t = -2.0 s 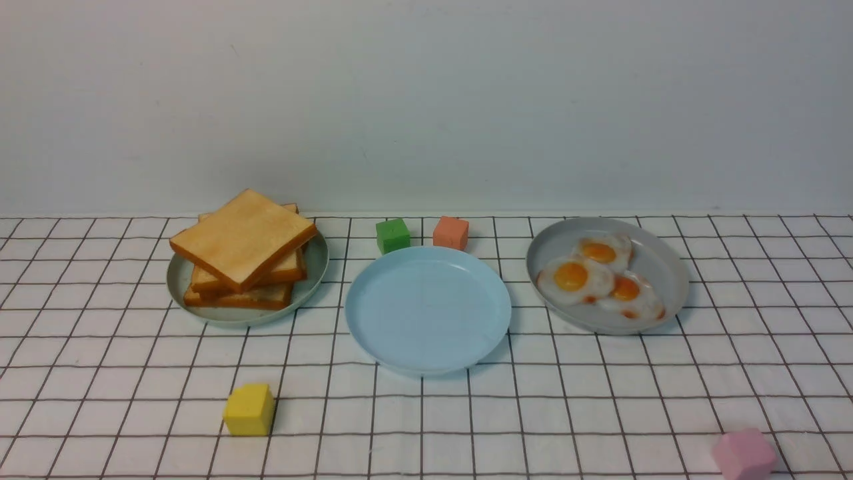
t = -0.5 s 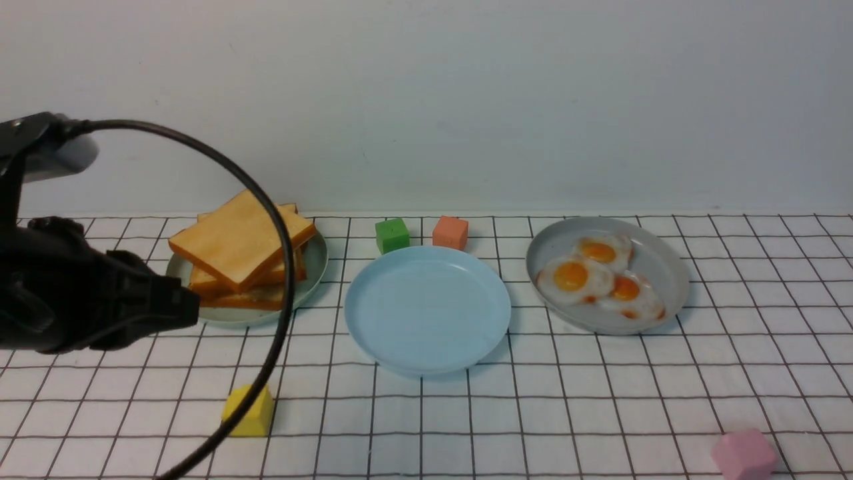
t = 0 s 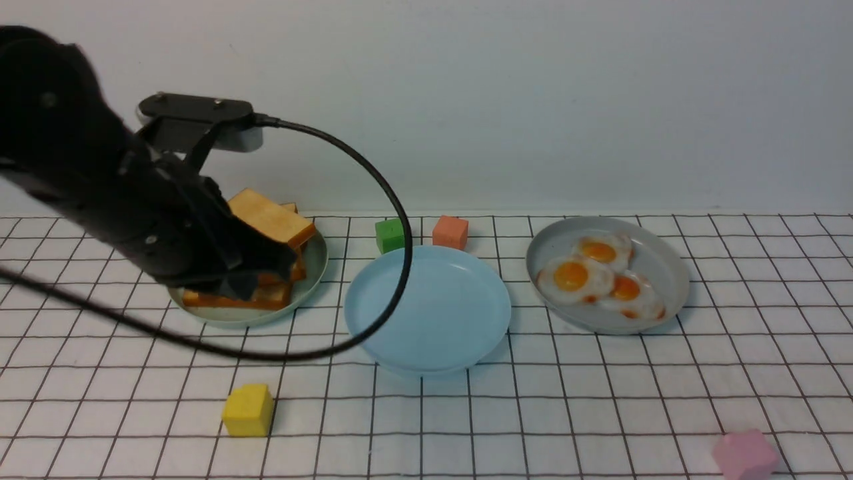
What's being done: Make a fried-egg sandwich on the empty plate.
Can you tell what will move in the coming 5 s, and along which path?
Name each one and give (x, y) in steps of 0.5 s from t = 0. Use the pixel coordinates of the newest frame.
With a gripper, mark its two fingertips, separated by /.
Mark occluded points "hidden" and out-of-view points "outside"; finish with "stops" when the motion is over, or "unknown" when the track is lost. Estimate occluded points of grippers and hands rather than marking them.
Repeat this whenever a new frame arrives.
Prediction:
toast slice: (243, 239) (243, 239) (237, 245) (260, 255) (408, 290) (428, 309) stops
robot's left gripper: (243, 286)/(243, 286) (254, 226)/(278, 231) (260, 250)/(286, 259) (276, 218)/(279, 219) (451, 289)/(454, 291) (442, 288)/(472, 312) (420, 131)/(431, 136) (159, 305)/(159, 305) (148, 313)/(148, 313) stops
robot's right gripper: outside outside outside outside outside outside (707, 308)/(713, 306) (607, 282)/(634, 284) (586, 263)/(622, 270) (583, 271)/(618, 277) (584, 272)/(614, 275)

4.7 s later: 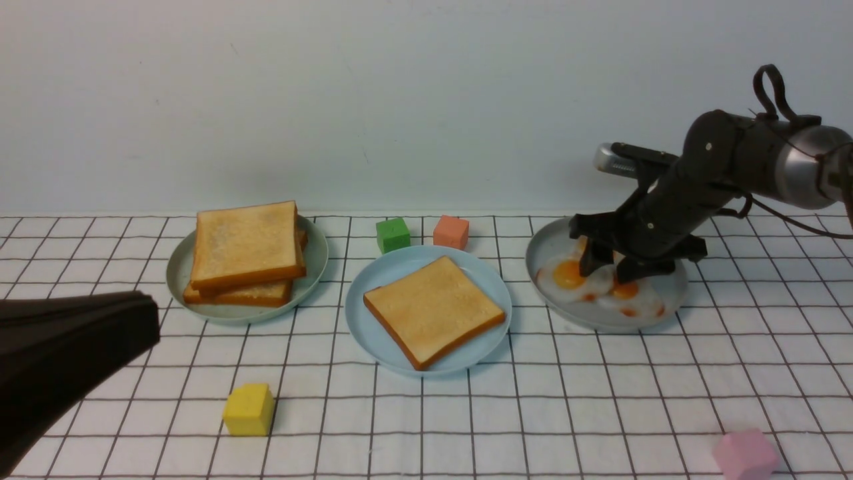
robot's right gripper: (582, 271)/(617, 276) (592, 273)/(608, 274) (605, 275)/(605, 275) (586, 250)/(620, 250) (565, 270)/(609, 265) (557, 273)/(600, 263) (560, 253)/(604, 243) (552, 275)/(597, 263) (562, 276)/(608, 266) (566, 277)/(599, 270) (588, 263)/(599, 260)

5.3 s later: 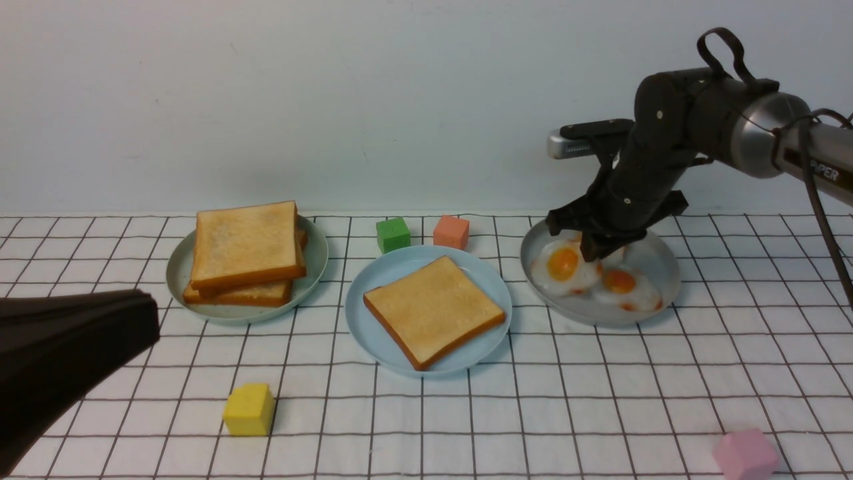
fried egg: (566, 265) (586, 257) (511, 218) (410, 278) (420, 296) (434, 297) stops
robot's left gripper: (149, 314)/(150, 315) (148, 314)/(150, 315) (143, 308)/(146, 310) (141, 306)/(143, 308) (141, 306)/(143, 308) (140, 307)/(144, 310) (250, 380)/(251, 381) (269, 264)/(269, 264) (233, 253)/(250, 269) (245, 264)/(262, 288) (252, 270)/(252, 271)
robot's right gripper: (589, 254)/(595, 253) (596, 238)/(600, 237) (525, 194)/(529, 195) (428, 256)/(431, 257) (438, 278)/(442, 279) (446, 261)/(469, 265) (593, 208)/(609, 204) (769, 304)/(770, 303) (813, 334)/(814, 333) (808, 338)/(810, 336) (795, 346)/(796, 345)

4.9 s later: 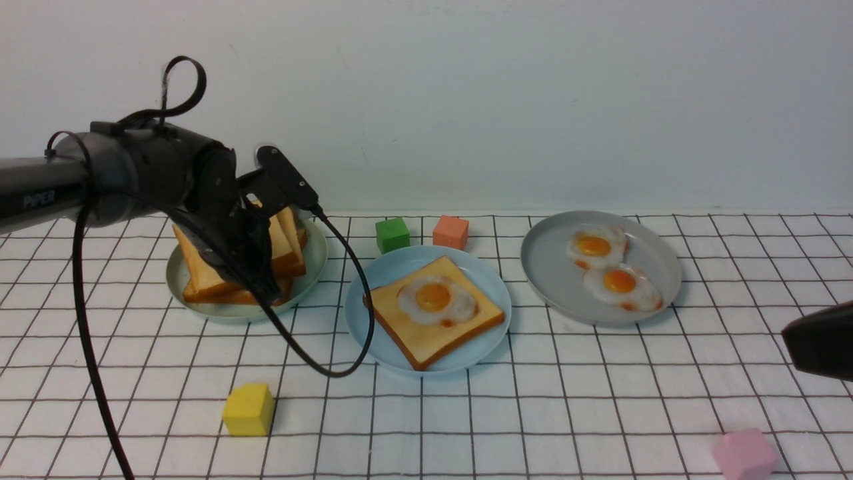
toast slice: (236, 244) (232, 220) (405, 276) (415, 281) (426, 286) stops
robot's left gripper: (252, 271)/(253, 273) (249, 231)/(250, 232) (420, 285)/(421, 286) (450, 294)/(450, 295) (455, 303)/(459, 307) (453, 266)/(477, 285) (311, 143)/(311, 143) (110, 420)/(110, 420) outside outside outside
robot's right gripper: (797, 344)/(799, 343) (799, 355)/(801, 353) outside outside outside outside outside outside outside outside outside

